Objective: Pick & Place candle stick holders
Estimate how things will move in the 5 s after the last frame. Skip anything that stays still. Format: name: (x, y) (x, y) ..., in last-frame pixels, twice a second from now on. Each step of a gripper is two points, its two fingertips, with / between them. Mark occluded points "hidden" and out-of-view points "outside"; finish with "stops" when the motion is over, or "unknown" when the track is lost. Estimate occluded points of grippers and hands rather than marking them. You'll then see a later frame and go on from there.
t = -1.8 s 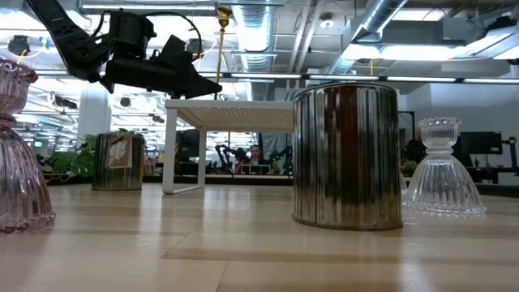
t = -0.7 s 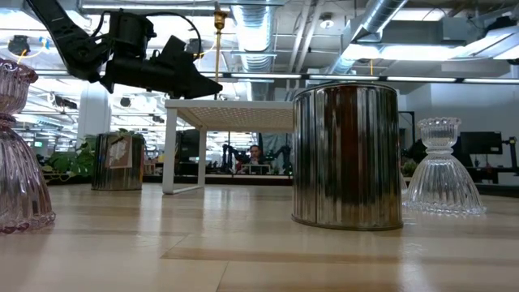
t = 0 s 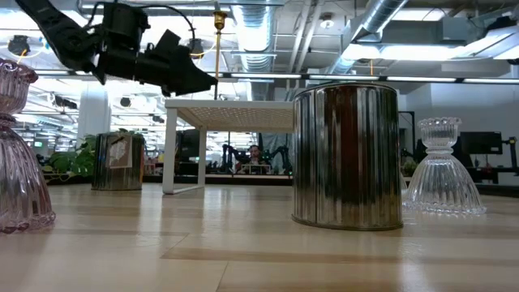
left gripper: (218, 81)/(211, 88) (208, 70)/(201, 79) (208, 69)/(200, 79) (207, 69)/(200, 79) (204, 67)/(197, 77) (202, 67)/(194, 78) (199, 61)/(194, 76) (192, 41)/(191, 59) (191, 33)/(191, 53) (190, 25)/(191, 46) (189, 18)/(191, 40)

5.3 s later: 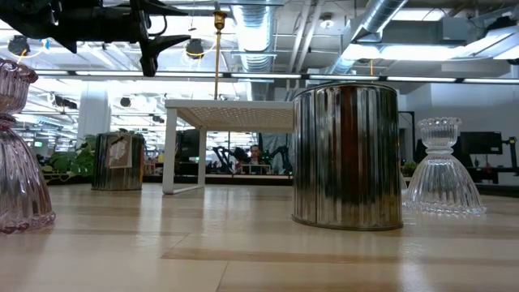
left gripper: (188, 14)/(191, 36) (188, 15)/(191, 38) (191, 12)/(194, 39) (187, 0)/(191, 10) (186, 0)/(191, 1) (193, 15)/(194, 16) (195, 22)/(194, 23) (192, 25)/(190, 25) (190, 48)/(189, 47) (189, 70)/(187, 70) (181, 88)/(183, 86)

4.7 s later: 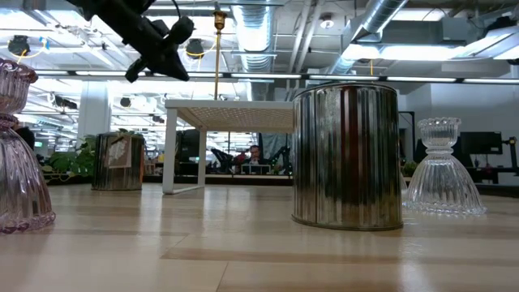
ribbed silver cup with tag: (118, 161) (118, 161) (118, 161) (118, 161) (118, 161) (118, 161) (118, 161) (118, 161) (119, 161) (119, 158) (121, 140)
left gripper: (188, 79)/(187, 79) (177, 94)/(180, 91) (152, 101)/(155, 97) (139, 110)/(149, 105) (122, 121)/(138, 115) (110, 126)/(125, 120) (109, 140)/(121, 135) (110, 144)/(120, 139) (112, 144)/(118, 141) (110, 140)/(113, 139) (107, 121)/(110, 119)

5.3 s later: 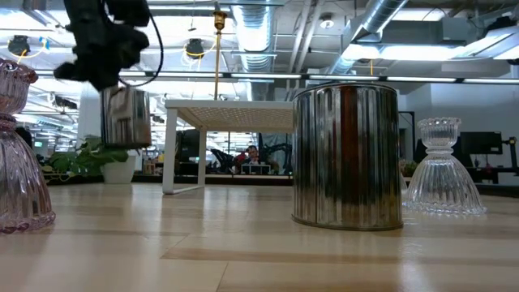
ribbed silver cup with tag: (126, 118) (149, 80) (172, 43) (186, 52) (200, 62) (212, 69) stops
left gripper: (109, 98)/(112, 97) (131, 61)/(134, 59) (152, 24)/(156, 21) (165, 34)/(168, 32) (178, 45)/(181, 43) (188, 53)/(192, 50) (187, 48)/(195, 44) (185, 38)/(195, 32) outside outside outside

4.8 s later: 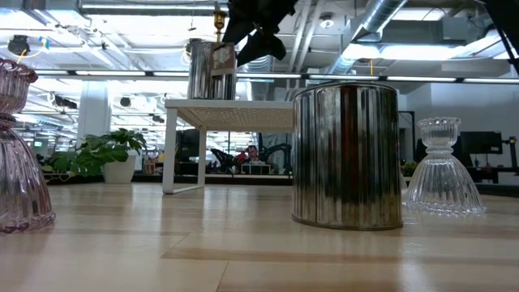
ribbed silver cup with tag: (212, 72) (212, 73) (227, 75) (253, 88) (258, 91) (256, 93) (256, 94) (254, 94) stops
right gripper: (218, 51)/(233, 68) (224, 64)/(231, 76) (237, 65)/(239, 67) (256, 75)/(259, 77) (263, 77)/(265, 80) (260, 81)/(262, 83) (260, 82)/(263, 84) stops

